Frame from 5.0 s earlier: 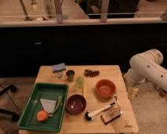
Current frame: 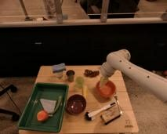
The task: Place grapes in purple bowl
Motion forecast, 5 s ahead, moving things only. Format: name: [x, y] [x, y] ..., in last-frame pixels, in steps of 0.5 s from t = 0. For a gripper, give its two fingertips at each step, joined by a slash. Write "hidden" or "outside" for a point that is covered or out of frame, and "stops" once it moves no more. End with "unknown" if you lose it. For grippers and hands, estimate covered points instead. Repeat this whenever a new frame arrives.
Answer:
robot's right gripper: [100, 86]/[98, 70] [97, 84]/[95, 69] [97, 84]/[95, 68] [96, 82]/[95, 67] [96, 81]/[95, 66] [96, 80]/[96, 65] [95, 80]/[95, 66] [94, 80]/[95, 65] stops

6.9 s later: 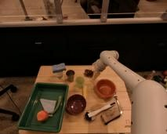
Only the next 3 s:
robot's right gripper: [93, 79]/[92, 65] [92, 79]/[91, 66] [91, 77]/[90, 70] [92, 74]/[92, 73] [93, 73]/[93, 72] [93, 72]/[93, 71] [93, 71]/[93, 70]

